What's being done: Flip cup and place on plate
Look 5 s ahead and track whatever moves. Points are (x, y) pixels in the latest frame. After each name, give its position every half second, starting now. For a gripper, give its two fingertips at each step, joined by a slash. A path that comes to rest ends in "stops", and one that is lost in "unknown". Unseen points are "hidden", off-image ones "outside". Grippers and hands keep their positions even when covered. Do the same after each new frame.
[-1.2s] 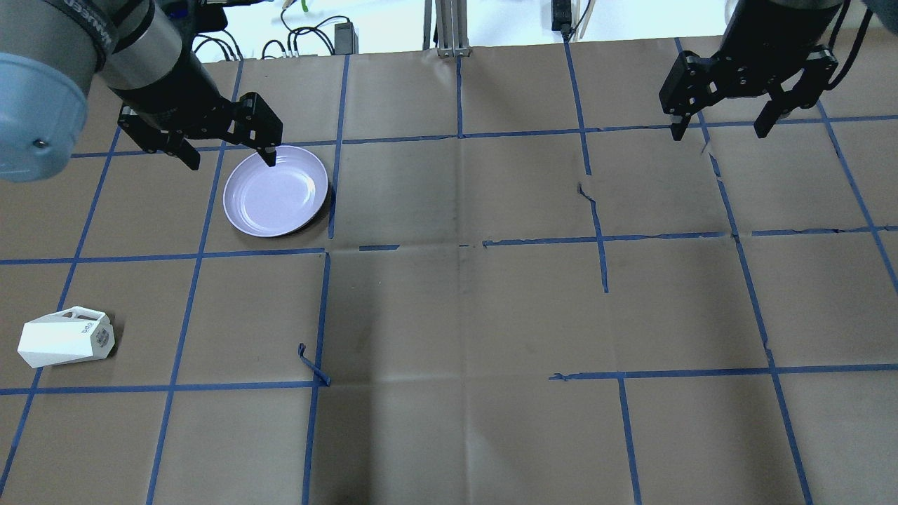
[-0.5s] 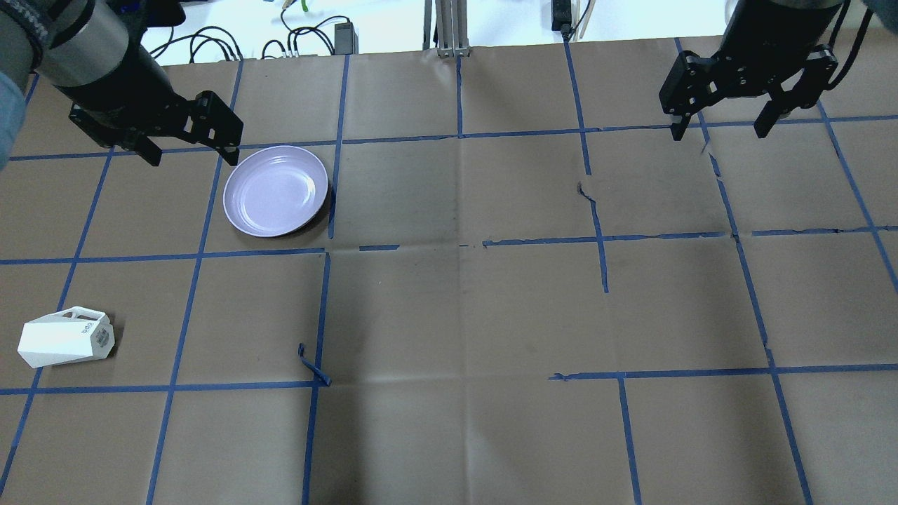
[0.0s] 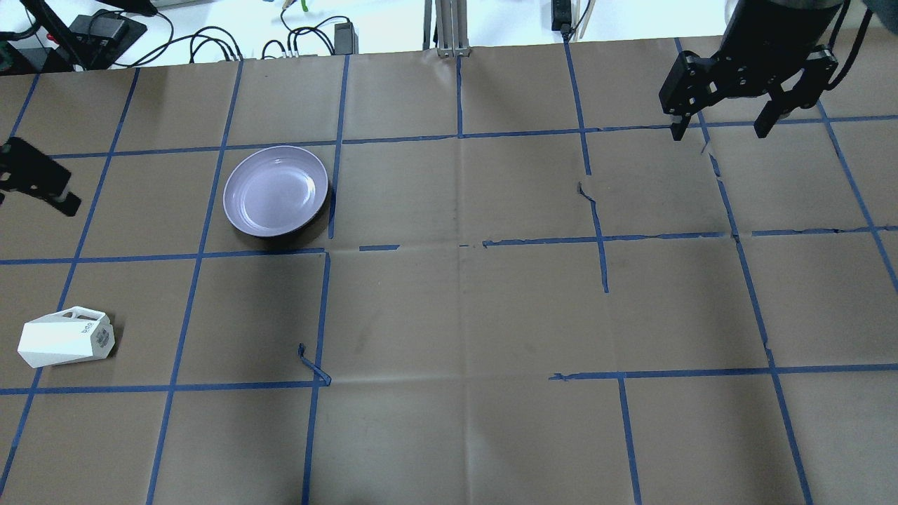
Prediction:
white faceted cup: (66, 338) (66, 338) (66, 338) (66, 338) (66, 338) (66, 338) (65, 337) (63, 319) (78, 261) (168, 195) (232, 176)
robot's left gripper: (13, 200)/(84, 204) outside outside outside outside (25, 336)/(29, 323) (45, 337)/(47, 329) (45, 317)/(45, 316) (58, 258)/(59, 257) (165, 190)/(168, 190) (253, 166)/(257, 166)

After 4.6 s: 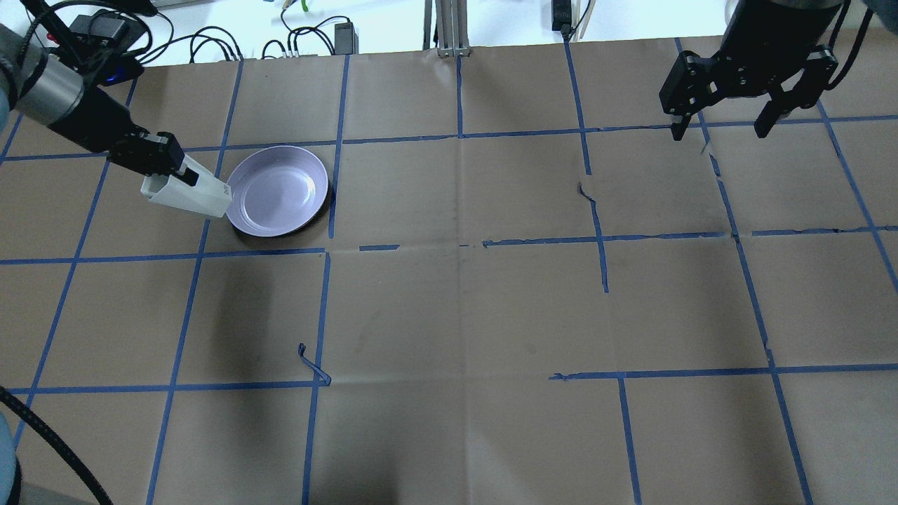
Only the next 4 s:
white faceted cup: (187, 188) (242, 173) (256, 183) (261, 188) stops
robot's left gripper: (187, 182)/(190, 182) (260, 166)/(264, 167) (271, 179)/(275, 180) (275, 185)/(279, 186) (270, 185)/(291, 192) (251, 160)/(298, 174) (233, 144)/(293, 150) (213, 147)/(282, 147) (209, 155)/(280, 154)

